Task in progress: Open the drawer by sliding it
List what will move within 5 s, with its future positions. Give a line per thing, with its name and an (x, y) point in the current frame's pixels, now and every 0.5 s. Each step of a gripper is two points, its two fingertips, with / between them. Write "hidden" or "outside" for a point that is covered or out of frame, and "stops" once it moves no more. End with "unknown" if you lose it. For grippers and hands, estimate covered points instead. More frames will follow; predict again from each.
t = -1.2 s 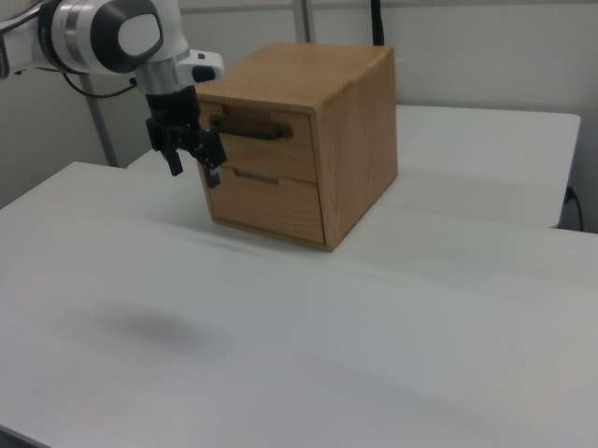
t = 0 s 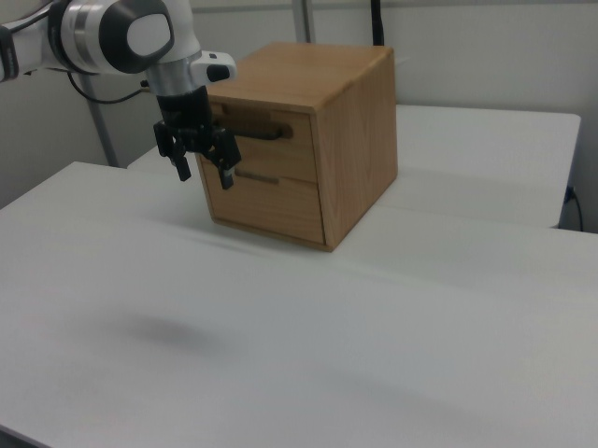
gripper: (228, 187)/(189, 180) (228, 188)/(189, 181) (229, 188)/(189, 181) (229, 188)/(189, 181) (229, 188)/(189, 181) (225, 184)/(194, 169) (234, 166)/(232, 133) (241, 154)/(248, 120) (235, 144)/(239, 117) (231, 149)/(234, 129) (238, 143)/(240, 133)

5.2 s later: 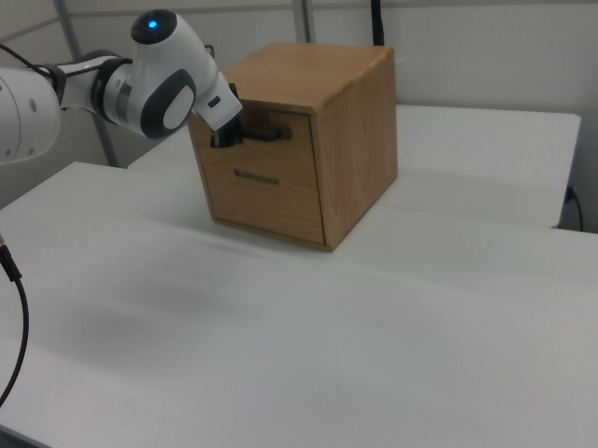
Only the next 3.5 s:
wooden drawer with black handle: (255, 142) (246, 150) (237, 157) (233, 160) stops
gripper: (238, 143)/(240, 134) (237, 161)/(238, 152) (221, 171)/(223, 162) (201, 173)/(203, 163) (187, 193)/(189, 183) (164, 213)/(160, 190) (173, 192)/(135, 179) (193, 193)/(147, 191)

